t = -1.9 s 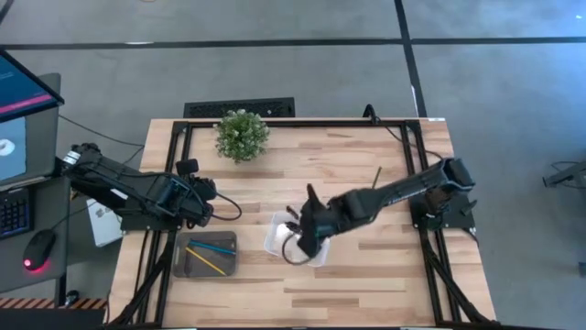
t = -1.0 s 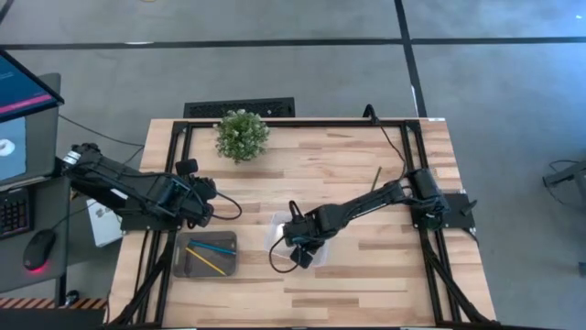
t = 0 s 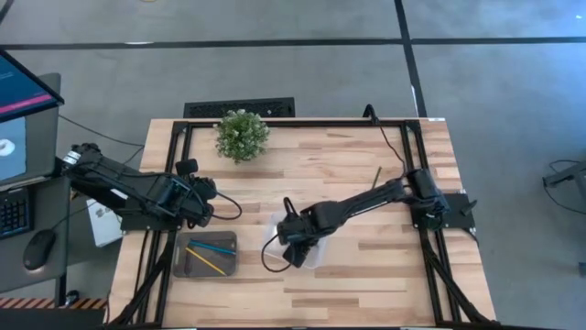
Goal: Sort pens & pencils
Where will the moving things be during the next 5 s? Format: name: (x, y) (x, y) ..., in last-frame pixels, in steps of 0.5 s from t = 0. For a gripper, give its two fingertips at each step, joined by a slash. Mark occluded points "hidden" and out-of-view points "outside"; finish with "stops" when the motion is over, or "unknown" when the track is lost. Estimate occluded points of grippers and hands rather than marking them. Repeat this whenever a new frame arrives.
robot's right gripper: (298, 249)/(303, 240) (309, 215)/(317, 207) (352, 176)/(362, 171) (385, 170)/(395, 172) (374, 177)/(383, 181) (371, 185)/(380, 189) (367, 198)/(375, 202) (366, 196)/(375, 198) (365, 197)/(372, 200) (360, 197)/(366, 200) (362, 199)/(367, 202)

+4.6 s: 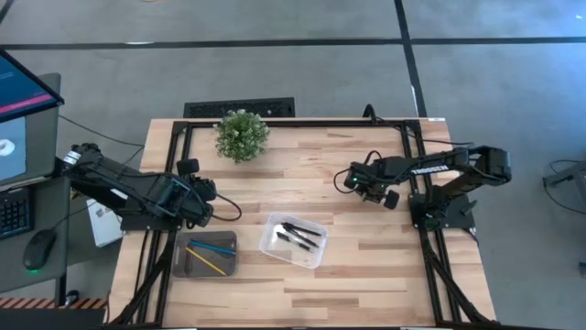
dark green pencil: (371, 185) (370, 185) (369, 185) hidden hidden (357, 182) (346, 173) (307, 160) (283, 172) (271, 192) (271, 190)
robot's left gripper: (206, 185)/(207, 187) (206, 185)/(207, 187) (206, 185)/(207, 187) (207, 185)/(207, 187) (207, 185)/(207, 187) (208, 185)/(208, 188) (208, 186)/(209, 188) (219, 187)/(220, 189) (238, 199)/(238, 201) (254, 194)/(254, 198) (254, 192)/(254, 196)
robot's right gripper: (359, 197)/(365, 200) (363, 199)/(367, 202) (364, 200)/(366, 200) (361, 197)/(364, 197) (362, 199)/(364, 199) (359, 198)/(362, 198) (351, 194)/(354, 194) (314, 177)/(316, 176) (291, 190)/(292, 187) (280, 203)/(281, 200) (278, 199)/(279, 195)

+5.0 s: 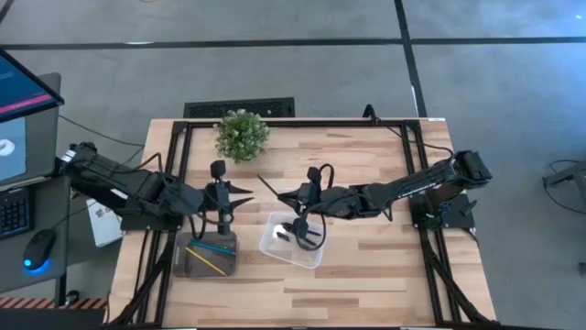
dark green pencil: (271, 190) (271, 190) (272, 191) (274, 193) (273, 193) (269, 191) (268, 192) (266, 190) (260, 182) (248, 184) (228, 193)
robot's left gripper: (254, 192)/(254, 196) (253, 190)/(254, 204) (257, 178)/(260, 193) (251, 176)/(252, 190) (251, 176)/(252, 191) (260, 183)/(259, 198) (273, 181)/(273, 196) (273, 185)/(273, 189) (271, 188)/(271, 189) (259, 184)/(259, 185) (232, 190)/(232, 191)
robot's right gripper: (278, 199)/(279, 195) (278, 199)/(279, 196) (278, 201)/(278, 198) (281, 205)/(282, 202) (284, 206)/(285, 203) (277, 202)/(278, 199) (277, 205)/(277, 201) (277, 204)/(278, 201) (279, 205)/(280, 201) (293, 212)/(294, 209) (304, 211)/(307, 205)

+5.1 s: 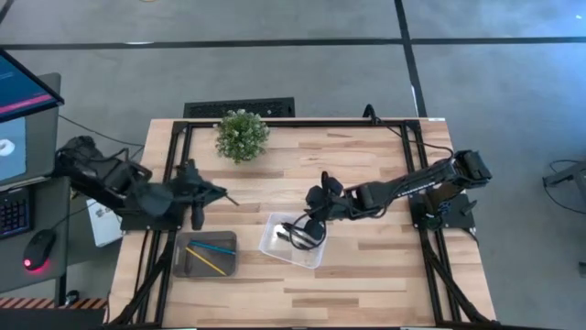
dark green pencil: (223, 194) (211, 210) (201, 229) (206, 244) (210, 249) (213, 250) (212, 251) (212, 250) (222, 244) stops
robot's left gripper: (228, 192)/(228, 193) (214, 207)/(214, 207) (209, 231)/(209, 231) (216, 245)/(217, 245) (219, 248)/(220, 248) (218, 250)/(219, 251) (219, 253)/(219, 253) (219, 252)/(220, 252) (218, 253)/(221, 255) (220, 243)/(224, 245) (225, 237)/(229, 239)

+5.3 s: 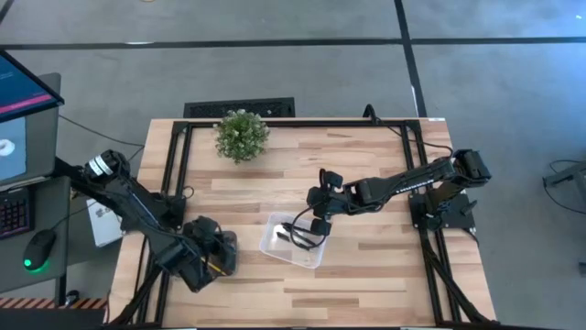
dark green pencil: (222, 245) (218, 250) (213, 255) (210, 259) stops
robot's left gripper: (224, 236)/(229, 239) (225, 235)/(229, 237) (219, 237)/(224, 239) (214, 231)/(219, 233) (212, 193)/(217, 196) (209, 172)/(212, 175) (214, 158)/(218, 162) stops
robot's right gripper: (310, 207)/(312, 199) (310, 207)/(312, 199) (310, 207)/(312, 199) (310, 201)/(312, 193) (310, 171)/(313, 162) (333, 154)/(336, 146) (351, 145)/(355, 138) (359, 154)/(363, 148) (367, 157)/(371, 152) (372, 159)/(376, 153) (372, 160)/(375, 153)

